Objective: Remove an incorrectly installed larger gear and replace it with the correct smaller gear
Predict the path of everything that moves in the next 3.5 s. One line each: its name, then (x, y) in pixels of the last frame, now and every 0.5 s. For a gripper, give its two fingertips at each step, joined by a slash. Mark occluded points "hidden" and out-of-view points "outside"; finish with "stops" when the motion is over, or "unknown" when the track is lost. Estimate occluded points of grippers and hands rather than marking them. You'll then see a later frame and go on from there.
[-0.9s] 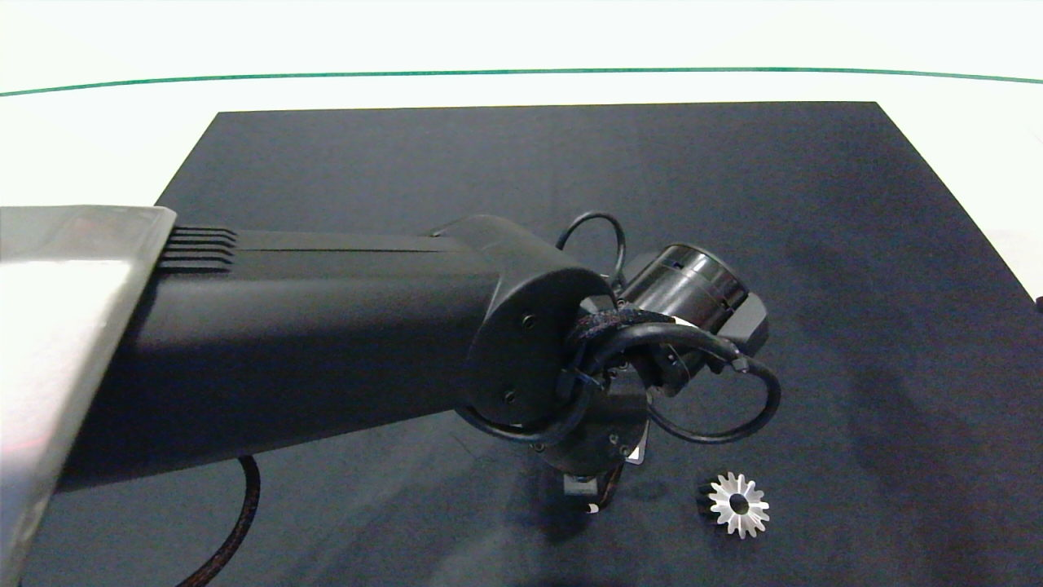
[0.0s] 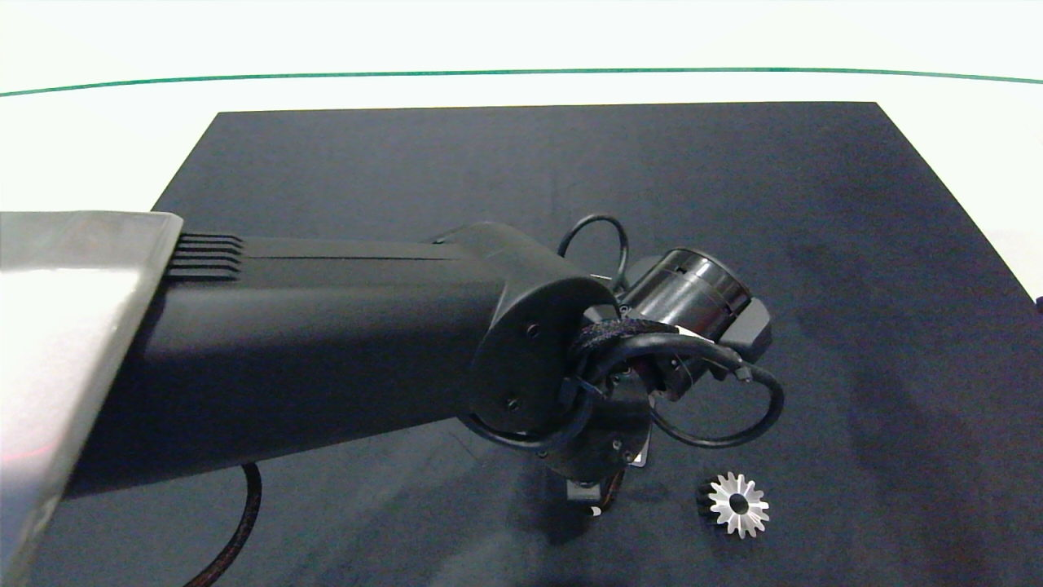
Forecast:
robot's left gripper: (568, 413)/(582, 417) (572, 412)/(586, 416) (572, 414)/(586, 417) (526, 405)/(625, 432) (524, 402)/(625, 429) (397, 349)/(511, 365) outside/(156, 335) outside/(45, 314)

